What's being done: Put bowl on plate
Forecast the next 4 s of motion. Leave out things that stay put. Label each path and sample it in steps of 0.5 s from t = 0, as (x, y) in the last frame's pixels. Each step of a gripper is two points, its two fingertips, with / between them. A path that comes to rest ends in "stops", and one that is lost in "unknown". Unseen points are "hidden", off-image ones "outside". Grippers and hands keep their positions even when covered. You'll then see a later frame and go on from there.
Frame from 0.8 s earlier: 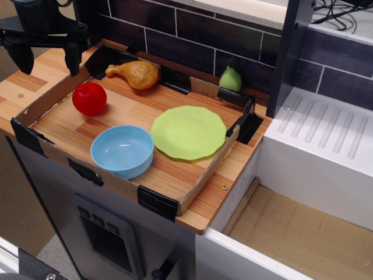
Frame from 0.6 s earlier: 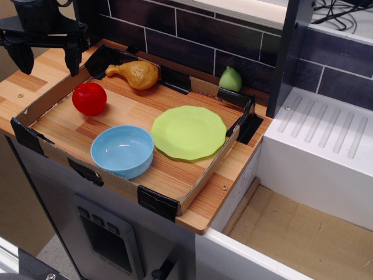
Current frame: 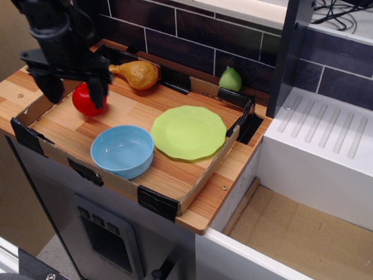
light blue bowl: (122, 152) (122, 152) (122, 152) (126, 144) (135, 104) (166, 101) (181, 111) (186, 115) (183, 116)
black robot gripper: (55, 103)/(99, 108) (70, 127)/(111, 135) (85, 140)/(110, 147) (94, 142)/(105, 146) (100, 114)/(111, 112) (133, 113)/(144, 109) (150, 121)/(161, 118) (147, 121)/(171, 116) (131, 114)/(178, 108)

